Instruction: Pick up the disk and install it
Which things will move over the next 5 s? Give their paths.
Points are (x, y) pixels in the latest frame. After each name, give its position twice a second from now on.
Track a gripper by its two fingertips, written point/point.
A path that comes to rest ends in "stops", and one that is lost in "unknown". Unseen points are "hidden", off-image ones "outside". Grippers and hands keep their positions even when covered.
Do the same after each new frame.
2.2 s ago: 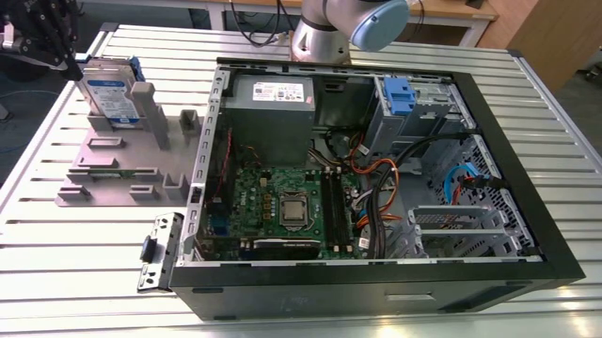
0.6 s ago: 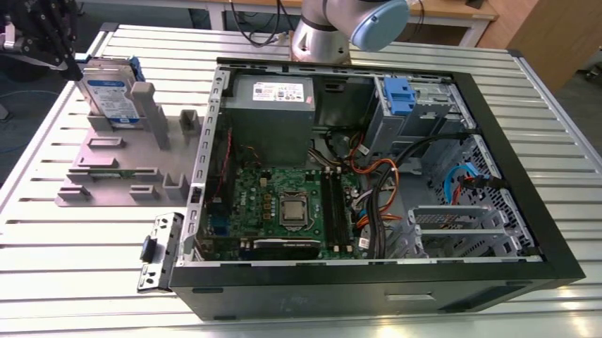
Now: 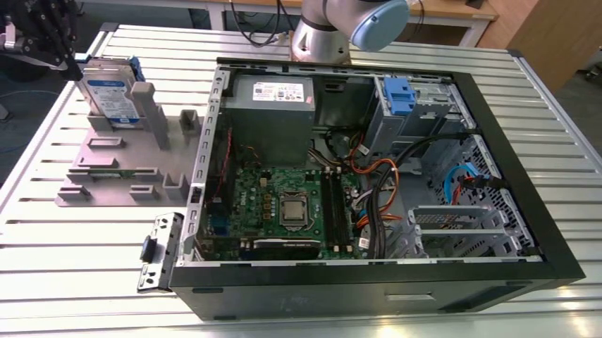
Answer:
gripper: (76, 79)/(75, 79) (75, 79)/(75, 79) (75, 79)/(75, 79) (76, 79)/(76, 79) (76, 79)/(76, 79) (76, 79)/(76, 80) (76, 79)/(76, 80) (80, 75)/(72, 85) (83, 70)/(68, 88) stops

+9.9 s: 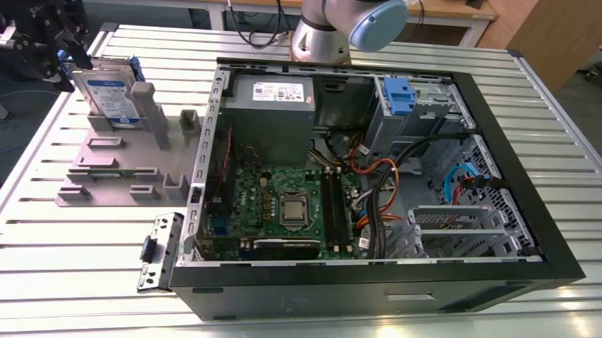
gripper: (87, 69)/(70, 91) (86, 69)/(69, 90) (87, 67)/(70, 88) (89, 63)/(73, 83) (91, 60)/(75, 79) (93, 57)/(77, 77) (93, 56)/(78, 75) (93, 56)/(79, 75) stops

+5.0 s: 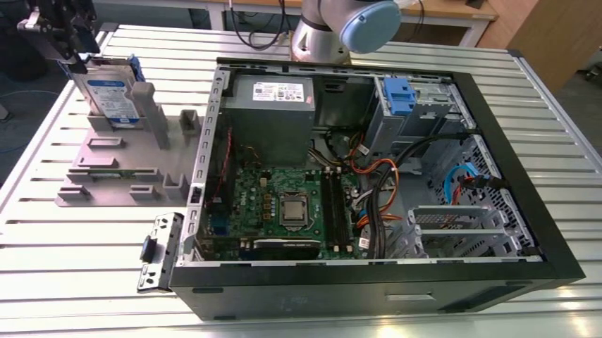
gripper: (94, 53)/(82, 72) (96, 57)/(84, 76) (97, 60)/(86, 79) (98, 64)/(87, 83) (99, 67)/(88, 86) (100, 69)/(89, 88) (100, 69)/(90, 88) (100, 69)/(90, 88) (99, 74)/(93, 85) stops

